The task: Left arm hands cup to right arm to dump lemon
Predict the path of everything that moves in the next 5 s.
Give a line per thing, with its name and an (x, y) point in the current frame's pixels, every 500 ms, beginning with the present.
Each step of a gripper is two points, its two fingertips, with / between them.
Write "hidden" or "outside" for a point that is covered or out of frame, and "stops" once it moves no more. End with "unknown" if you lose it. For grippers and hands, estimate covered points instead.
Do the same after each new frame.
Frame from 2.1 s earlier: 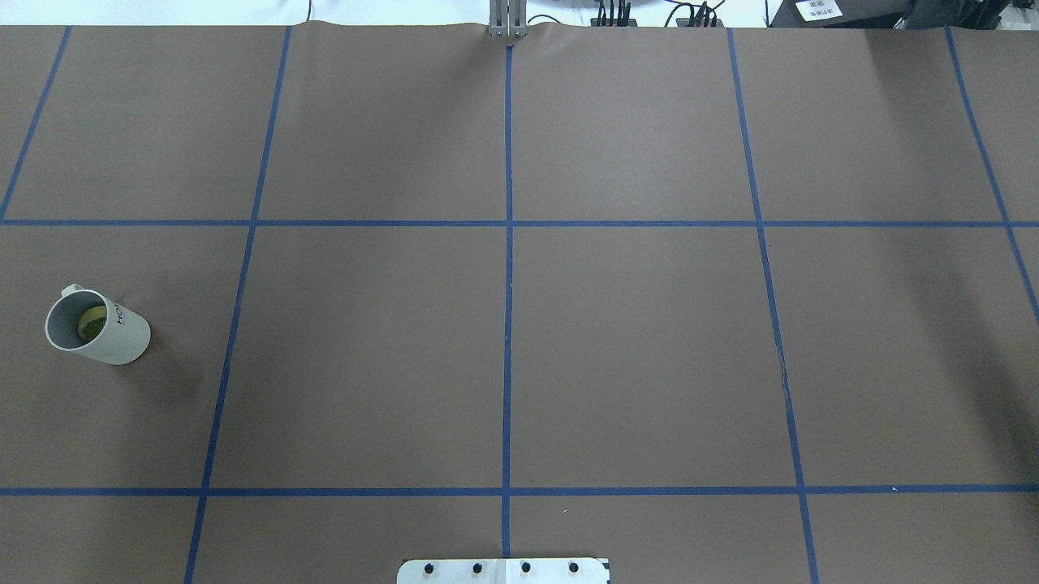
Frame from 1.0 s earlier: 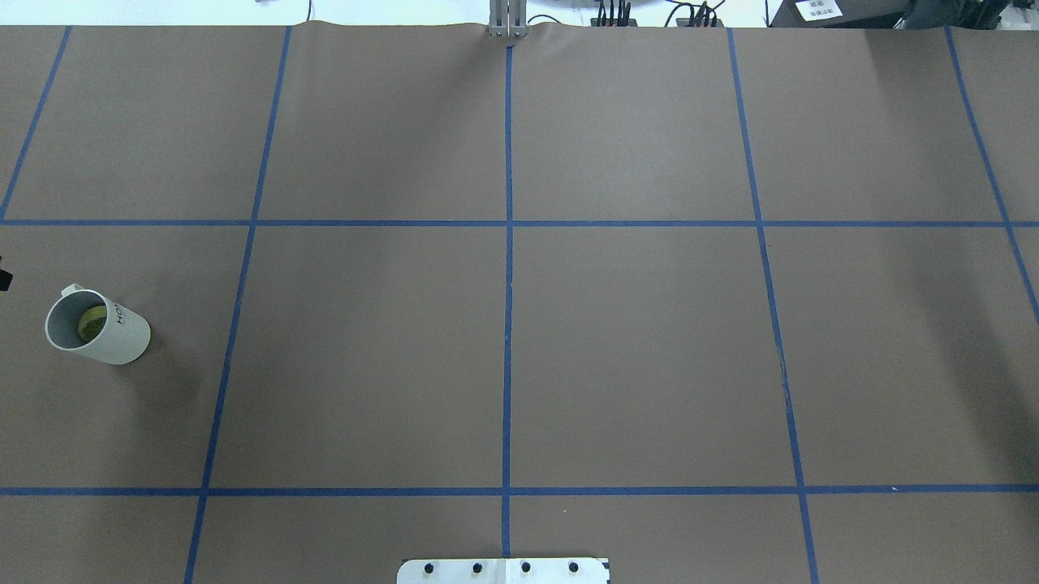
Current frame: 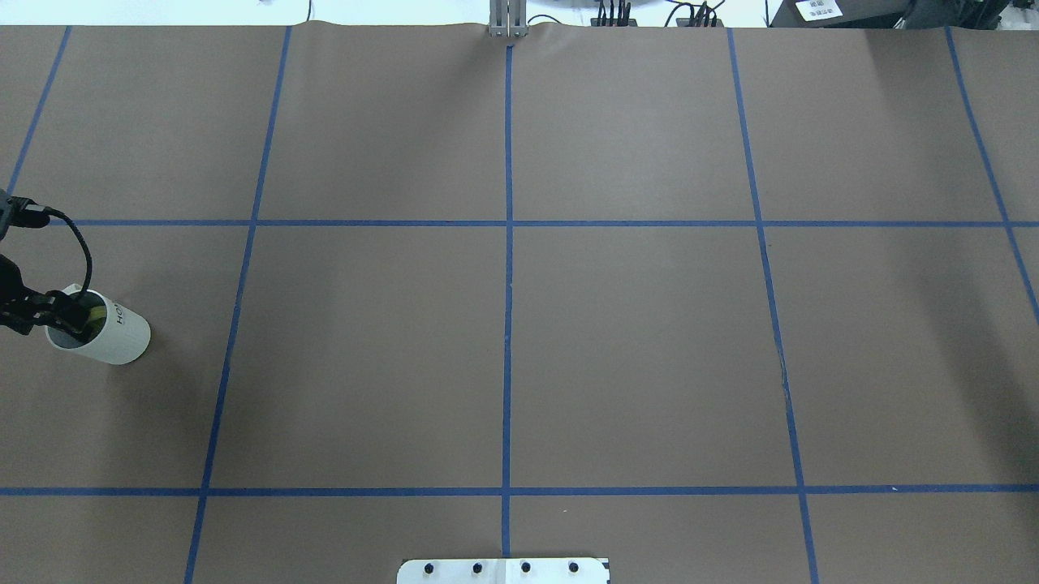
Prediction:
white mug: (99, 328) (114, 320) (130, 312) (249, 257) (421, 269) (516, 253) (544, 239) (555, 220) (561, 219) (567, 225) (575, 238)
yellow-green lemon: (96, 323) hidden hidden hidden (423, 275) (516, 256) (544, 242) (555, 224) (561, 222) (566, 229) (572, 243)
robot's left gripper: (25, 327)/(86, 335) (63, 329)/(87, 332) (96, 312)/(99, 312) (212, 260)/(215, 259) (384, 281)/(387, 279) (485, 266)/(488, 264) (515, 251)/(518, 250) (527, 232)/(530, 230) (533, 225)/(536, 223) (539, 238)/(541, 236) (545, 254)/(548, 252)
robot's right gripper: outside outside outside outside (1000, 214)/(1037, 196) (869, 212)/(912, 190) (753, 221)/(801, 195) (611, 269)/(667, 240) (576, 299)/(635, 270) (548, 287)/(609, 259) (542, 270)/(604, 242)

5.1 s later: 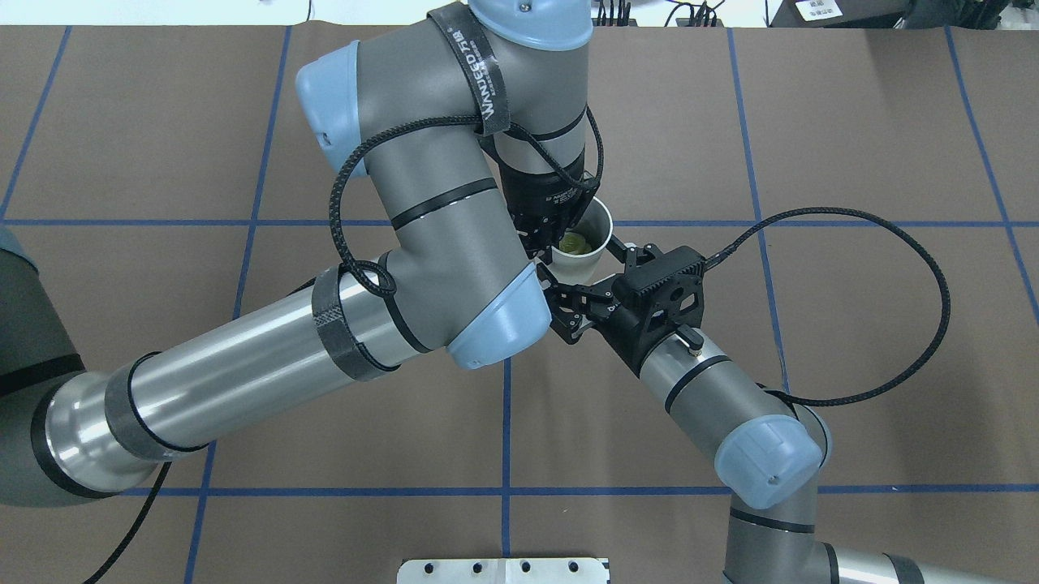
white mug: (576, 240) (580, 244) (586, 245) (589, 246) (591, 248) (632, 247) (722, 245) (900, 270) (1021, 310) hidden hidden
yellow-green lemon: (573, 245) (577, 249) (584, 252) (587, 253) (590, 255) (630, 257) (706, 258) hidden hidden hidden hidden
robot's left gripper: (546, 256)/(548, 254) (549, 260)/(552, 258) (554, 264)/(557, 262) (558, 267)/(561, 265) (558, 272)/(570, 263) (530, 241)/(590, 194) (506, 206)/(579, 147) (500, 209)/(572, 150) (499, 211)/(569, 153) (502, 219)/(572, 161) (510, 233)/(579, 176)
robot's right gripper: (540, 269)/(602, 241) (539, 266)/(601, 238) (542, 264)/(604, 236) (544, 261)/(604, 234) (549, 263)/(606, 239) (559, 263)/(616, 240) (673, 261)/(730, 242) (857, 279)/(905, 268) (1021, 313)/outside outside outside

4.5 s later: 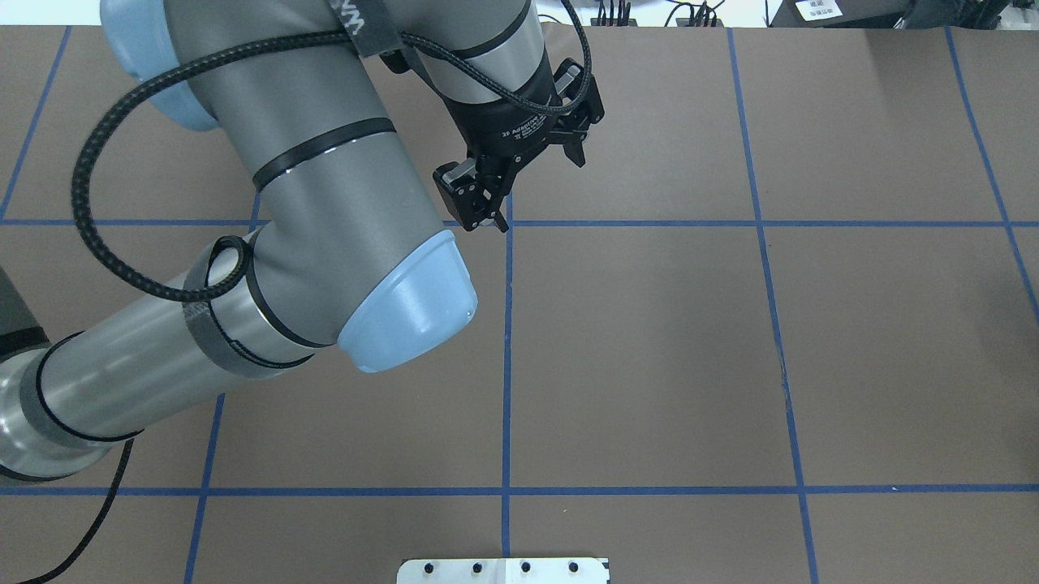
robot's left gripper: (503, 220)/(573, 162) (510, 234)/(579, 176) (512, 234)/(582, 176) (513, 233)/(583, 175) (518, 236)/(588, 176) (521, 234)/(591, 174) (526, 230)/(597, 168) (533, 224)/(607, 160) stops

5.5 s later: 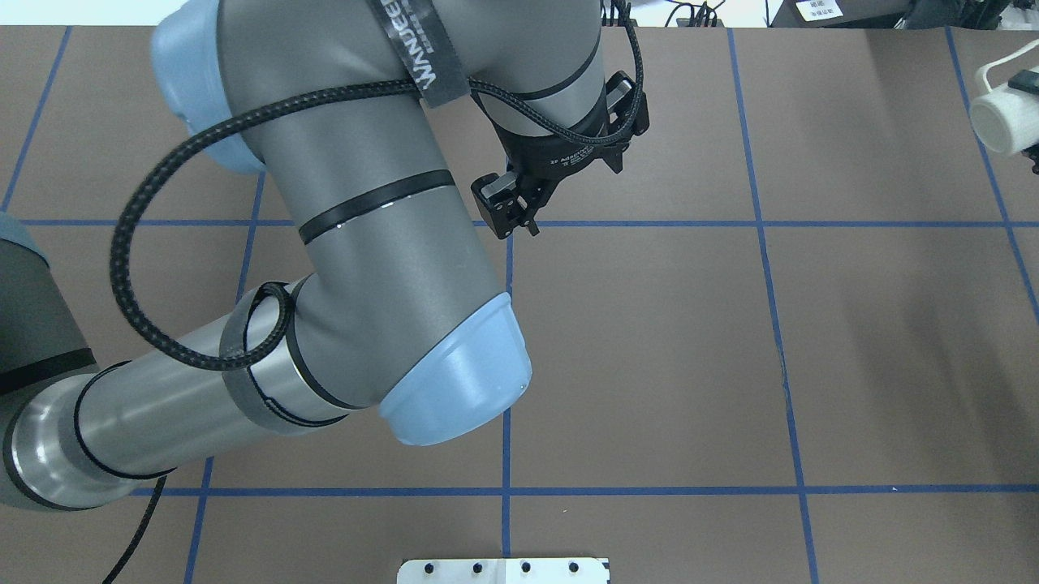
white mug: (1015, 110) (852, 143) (690, 176) (621, 210) (601, 209) (591, 207) stops
robot's left gripper: (532, 221)/(608, 165) (528, 210)/(597, 159) (499, 182)/(568, 143) (498, 186)/(563, 158) (517, 213)/(574, 188) (528, 220)/(584, 195) (534, 220)/(577, 201) (538, 222)/(574, 207) (553, 220)/(561, 216) (555, 217)/(558, 215) (555, 208)/(558, 207)
robot's right gripper: (1005, 80)/(998, 130) (798, 101)/(836, 132) (627, 184)/(686, 197) (587, 222)/(653, 225) (559, 211)/(629, 215) (550, 203)/(620, 212) (548, 201)/(618, 212) (547, 203)/(617, 213) (546, 205)/(616, 216) (543, 220)/(616, 230) (546, 245)/(621, 252)

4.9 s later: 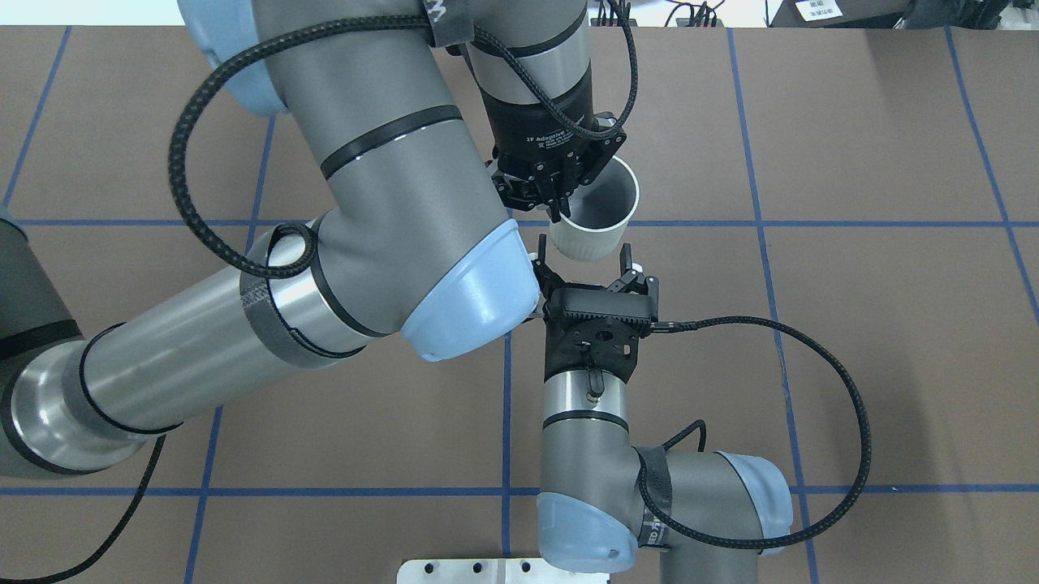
white mug: (593, 208) (553, 166) (408, 192) (253, 205) (98, 218) (57, 234) (83, 257) (92, 268) (96, 276) stops
robot's left gripper: (556, 211)/(559, 210) (522, 171)/(525, 169) (366, 194)/(369, 193) (204, 200)/(207, 200) (39, 209)/(41, 209) (5, 231)/(8, 231) (37, 252)/(40, 252) (38, 263)/(67, 265) outside outside outside
robot's right gripper: (544, 242)/(620, 249) (562, 278)/(634, 281) (591, 270)/(659, 267) (657, 264)/(726, 255) (789, 259)/(863, 245) (925, 269)/(998, 252) (948, 278)/(1021, 261) (957, 282)/(1031, 266) (1013, 285)/outside outside outside

